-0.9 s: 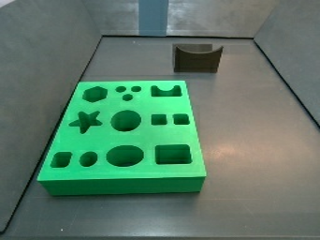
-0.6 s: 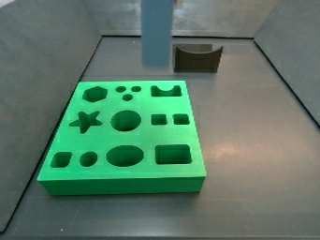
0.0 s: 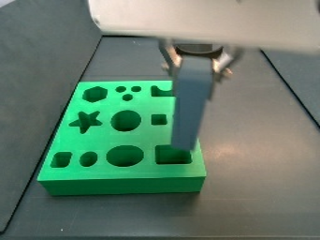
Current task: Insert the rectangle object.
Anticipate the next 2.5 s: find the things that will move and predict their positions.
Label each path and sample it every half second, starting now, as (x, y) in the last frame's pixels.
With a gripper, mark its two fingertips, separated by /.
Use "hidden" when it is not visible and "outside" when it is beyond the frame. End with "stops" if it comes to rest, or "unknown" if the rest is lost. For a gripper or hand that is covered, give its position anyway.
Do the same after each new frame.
blue rectangular block: (191, 103) (188, 113) hidden hidden hidden (175, 142)
gripper: (206, 93)/(175, 89) (207, 109)/(177, 98) (198, 131)/(176, 114) (192, 135)/(179, 114) (186, 139)/(183, 116) (184, 151)/(182, 129)

